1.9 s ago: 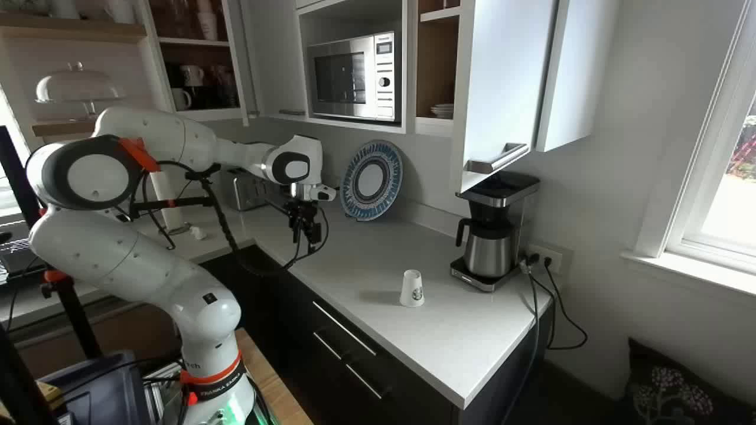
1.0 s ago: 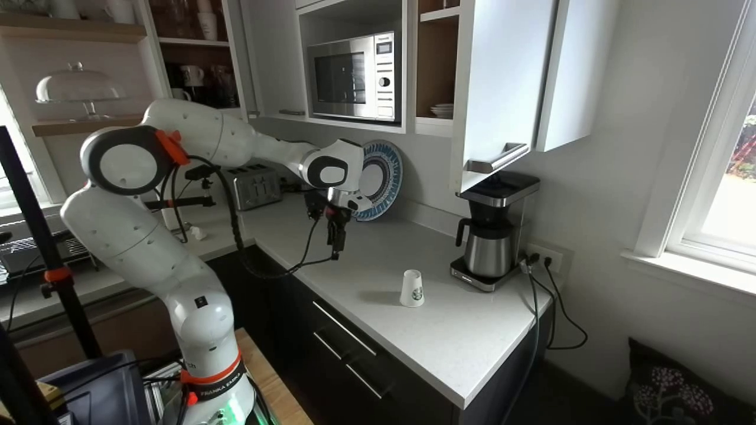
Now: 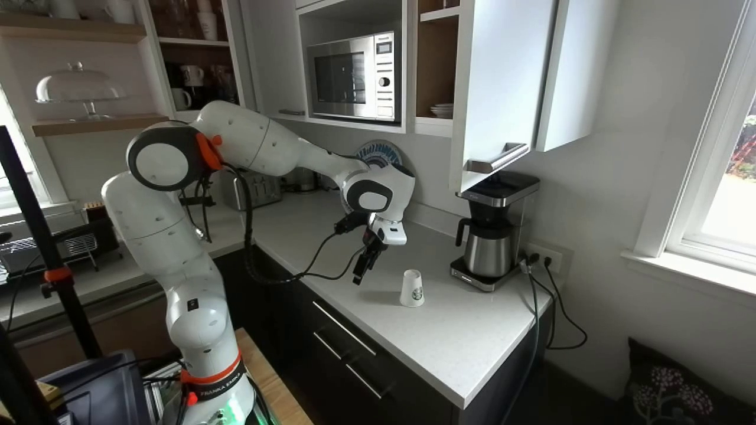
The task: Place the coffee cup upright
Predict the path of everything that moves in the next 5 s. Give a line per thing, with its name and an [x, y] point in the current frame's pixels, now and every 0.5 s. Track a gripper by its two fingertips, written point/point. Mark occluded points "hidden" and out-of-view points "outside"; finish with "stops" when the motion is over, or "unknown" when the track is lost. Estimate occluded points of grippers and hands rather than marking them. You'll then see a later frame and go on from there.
gripper: [357, 284]/[368, 270] [363, 288]/[375, 273] [387, 292]/[400, 275] [401, 290]/[414, 273] [408, 287]/[421, 271] [413, 286]/[425, 271] [415, 285]/[427, 270] [414, 283]/[421, 275] [410, 282]/[422, 269] stops

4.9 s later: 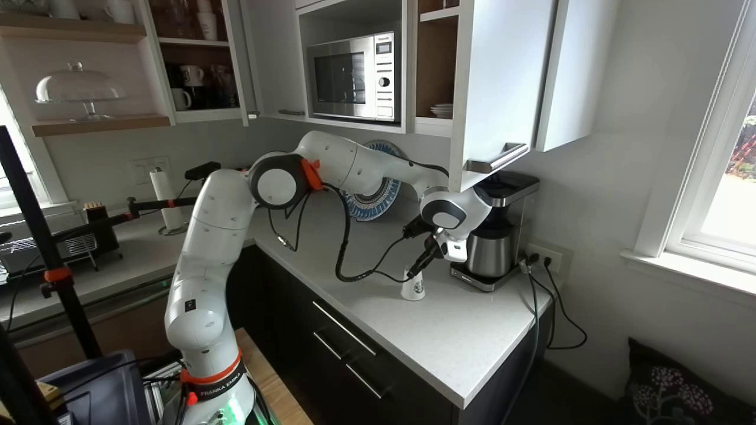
white paper coffee cup: [413, 283] [417, 276] [426, 274] [428, 283] [425, 288] [414, 295] [407, 300] [404, 301] [406, 300] [414, 297] [416, 294]
gripper: [410, 278]/[417, 270] [411, 269]/[418, 262] [418, 267]/[426, 261] [417, 278]/[426, 272] [414, 280]/[424, 275] [408, 280]/[424, 272] [412, 283]/[428, 273] [410, 292]/[425, 277] [407, 297]/[418, 277] [412, 305]/[418, 282] [410, 313]/[426, 293]

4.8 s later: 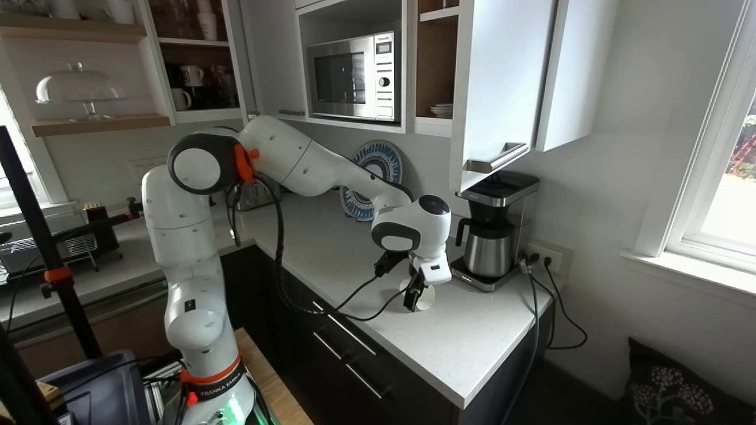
white paper coffee cup: [417, 295] [414, 293] [411, 292] [409, 284] [415, 282] [427, 286] [441, 290] stops
gripper: [411, 310]/[423, 288] [403, 311]/[422, 294] [403, 299]/[416, 290] [412, 291]/[413, 290] [418, 287]/[418, 286] [430, 285]/[430, 284] [443, 282]/[443, 282] [443, 282]/[443, 282] [438, 286]/[440, 283] [436, 285]/[446, 270] [433, 272]/[445, 251]

